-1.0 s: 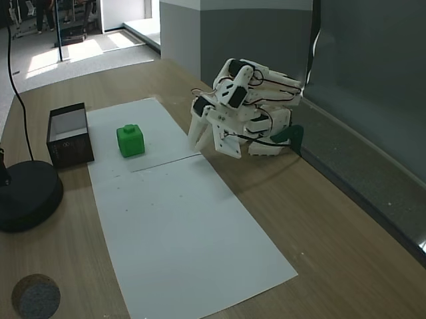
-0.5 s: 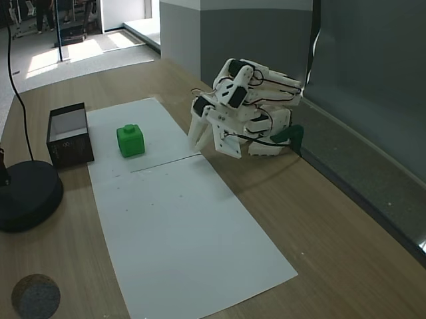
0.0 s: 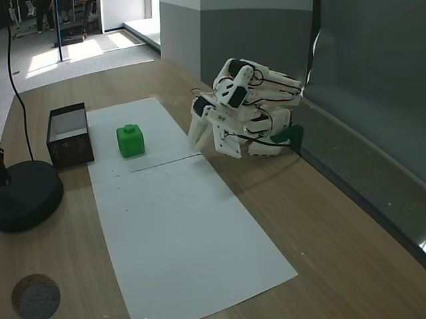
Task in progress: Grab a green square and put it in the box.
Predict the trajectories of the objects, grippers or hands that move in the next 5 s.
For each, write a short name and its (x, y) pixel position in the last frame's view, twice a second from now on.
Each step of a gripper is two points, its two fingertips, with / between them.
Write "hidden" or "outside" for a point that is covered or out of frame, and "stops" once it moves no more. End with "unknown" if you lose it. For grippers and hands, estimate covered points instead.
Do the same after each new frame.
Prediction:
green block: (130, 141) (130, 141) (130, 141) (130, 141) (131, 141) (123, 123) (85, 66) (70, 102) (68, 131) (72, 142) (72, 142)
gripper: (194, 152)/(194, 152) (175, 141)/(164, 134) (170, 119)/(143, 103) (155, 130)/(120, 132) (146, 141)/(113, 146) (134, 140)/(118, 142) (84, 58)/(72, 47) (72, 107)/(60, 99) (74, 116)/(52, 102) (85, 90)/(82, 88) (182, 13)/(182, 13)

